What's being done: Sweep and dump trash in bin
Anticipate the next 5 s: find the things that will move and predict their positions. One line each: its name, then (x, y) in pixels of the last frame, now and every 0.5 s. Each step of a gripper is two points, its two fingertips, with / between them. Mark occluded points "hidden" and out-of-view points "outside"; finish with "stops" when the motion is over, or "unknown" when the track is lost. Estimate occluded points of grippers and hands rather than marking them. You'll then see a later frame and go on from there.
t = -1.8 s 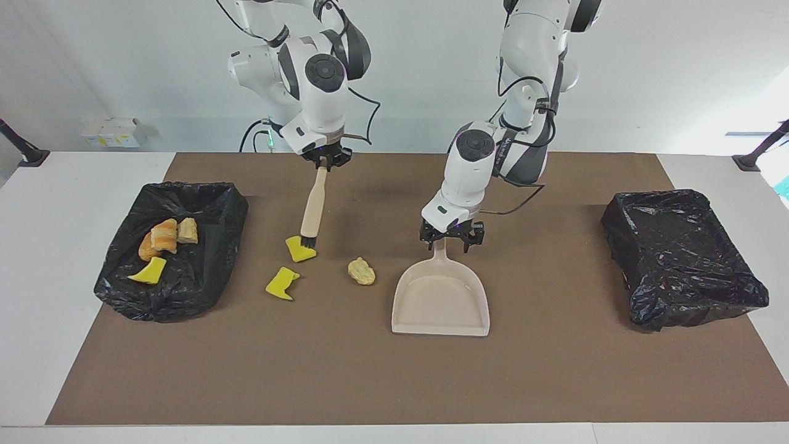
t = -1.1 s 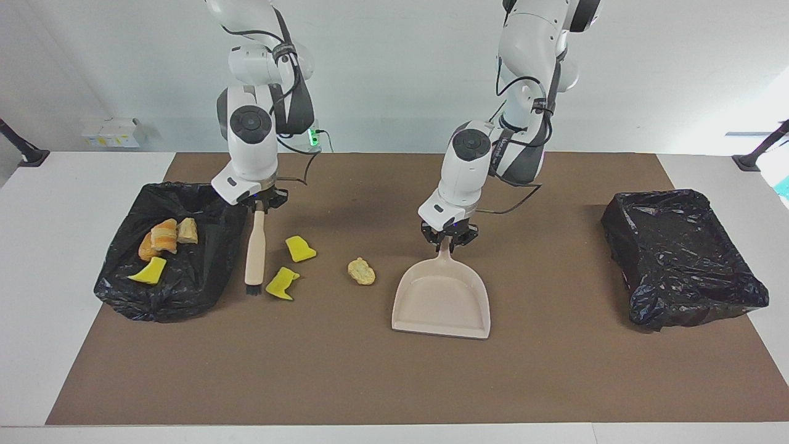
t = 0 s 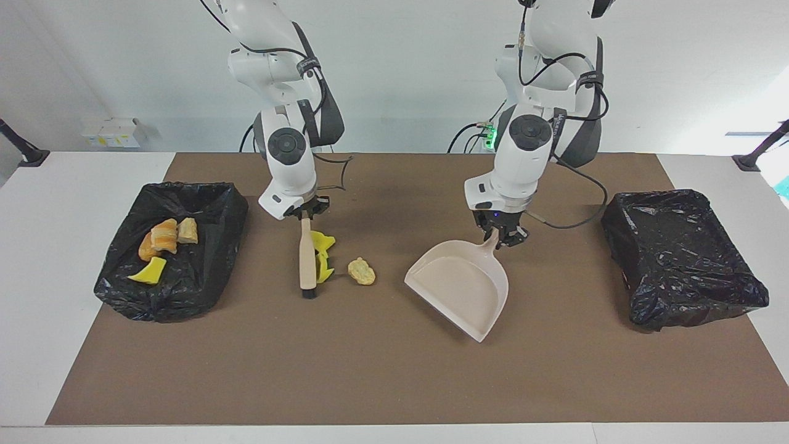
beige hand brush: (307, 255) (329, 249) (355, 246) (385, 243) (416, 233) (411, 217) (352, 207) (316, 199) (315, 200) (344, 213) (381, 225)
beige dustpan: (461, 284) (495, 276) (489, 263) (474, 256) (471, 255) (469, 255) (465, 252) (461, 250) stops
yellow sponge piece: (320, 241) (335, 232) (341, 229) (343, 228) (343, 228) (343, 228) (343, 228) (343, 228) (343, 228) (359, 235) (394, 244)
yellow sponge piece: (323, 268) (343, 260) (367, 255) (397, 251) (436, 242) (444, 239) (442, 234) stops
bread piece: (361, 271) (364, 270) (383, 272) (407, 274) (449, 262) (456, 259) (452, 256) (448, 254) stops
robot's left gripper: (487, 240)/(497, 247) (533, 242)/(541, 251) (532, 234)/(539, 243) (509, 232)/(514, 241) (508, 233)/(513, 242) (508, 233)/(512, 242) (506, 233)/(510, 242) (501, 232)/(505, 241) stops
robot's right gripper: (300, 218)/(310, 217) (321, 212)/(330, 212) (351, 210)/(360, 210) (381, 208)/(390, 208) (413, 199)/(422, 198) (411, 183)/(420, 182) (351, 163)/(361, 164) (327, 161)/(335, 164) (331, 164)/(339, 168) (353, 176)/(361, 178) (386, 189)/(395, 190)

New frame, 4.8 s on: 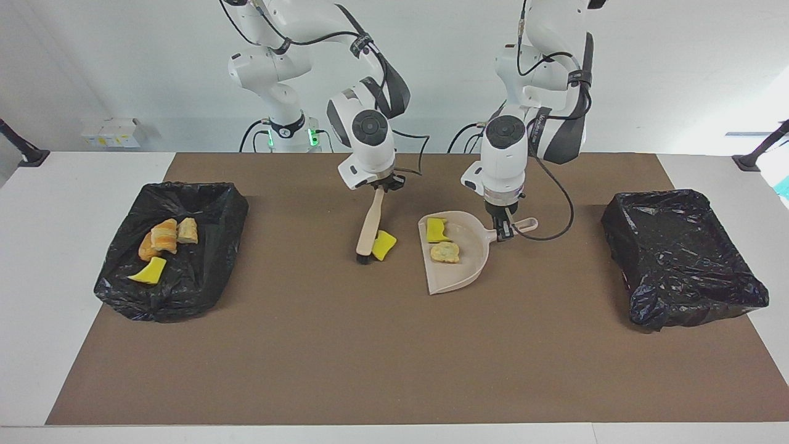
beige hand brush: (370, 226) (406, 223) (417, 218) (406, 210) (412, 197) (425, 183) stops
beige dustpan: (457, 248) (457, 248) (460, 249) (465, 250) (484, 255) (526, 263) (587, 257) (647, 249) (688, 244) (727, 240) (754, 236)
yellow sponge piece: (382, 244) (421, 243) (439, 244) (442, 245) (462, 250) (502, 257) (560, 252) (618, 245) (657, 242) (690, 238) (700, 243)
yellow sponge piece: (436, 229) (446, 229) (453, 230) (458, 232) (477, 236) (517, 243) (571, 236) (626, 228) (667, 223) (703, 219) (726, 218)
bread piece: (445, 252) (452, 252) (459, 254) (467, 256) (487, 262) (530, 270) (593, 261) (656, 251) (697, 245) (728, 241) (696, 257)
robot's left gripper: (498, 231)/(501, 240) (498, 231)/(501, 240) (499, 231)/(502, 241) (506, 233)/(510, 242) (526, 239)/(530, 248) (572, 245)/(577, 255) (633, 231)/(641, 240) (695, 215)/(706, 224) (742, 212)/(753, 221) (782, 201)/outside outside
robot's right gripper: (377, 188)/(385, 190) (409, 188)/(418, 189) (426, 185)/(435, 186) (401, 171)/(411, 171) (399, 163)/(408, 162) (413, 154)/(421, 153) (411, 156)/(424, 156) (400, 157)/(430, 158) (361, 156)/(395, 155) (300, 147)/(338, 141) (244, 148)/(287, 141)

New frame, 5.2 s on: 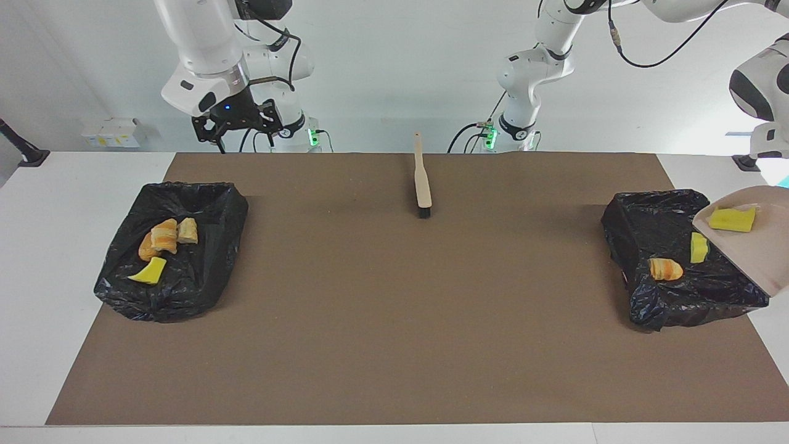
beige dustpan: (762, 234) (766, 234) (755, 215) (747, 203) (728, 210) (675, 227) (609, 242) (534, 252) (474, 272) (443, 296) (433, 303)
yellow sponge piece: (732, 218) (736, 220) (691, 225) (662, 233) (660, 241) stops
robot's left gripper: outside outside outside outside (783, 155)/outside (724, 181)/(737, 189) (641, 193)/(655, 200) (554, 200)/(567, 205) (478, 221)/(490, 224) (444, 249)/(455, 251) (432, 257)/(443, 259)
robot's right gripper: (224, 150)/(269, 144) (168, 157)/(216, 154) (166, 154)/(213, 155) (170, 152)/(215, 153) (167, 151)/(213, 153) (155, 153)/(201, 154) (167, 153)/(212, 155) stops

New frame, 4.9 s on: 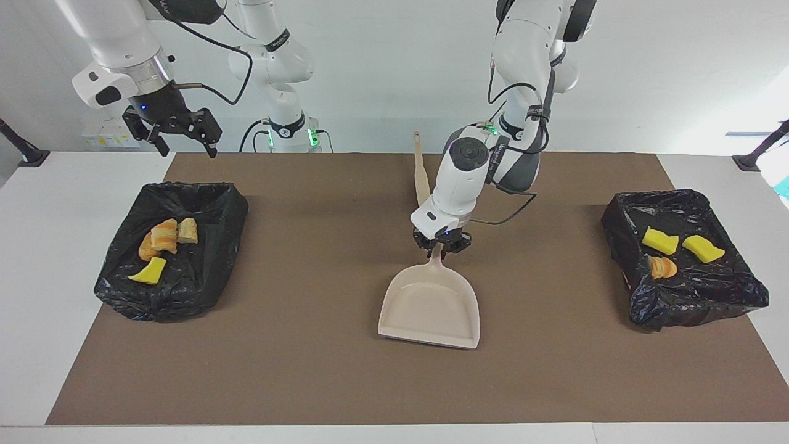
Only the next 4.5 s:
robot's left gripper: (430, 256)/(442, 258) (441, 261)/(452, 262) (438, 261)/(460, 263) (443, 261)/(478, 263) (493, 249)/(531, 248) (559, 195)/(599, 196) (588, 149)/(630, 150) (598, 133)/(641, 136) stops

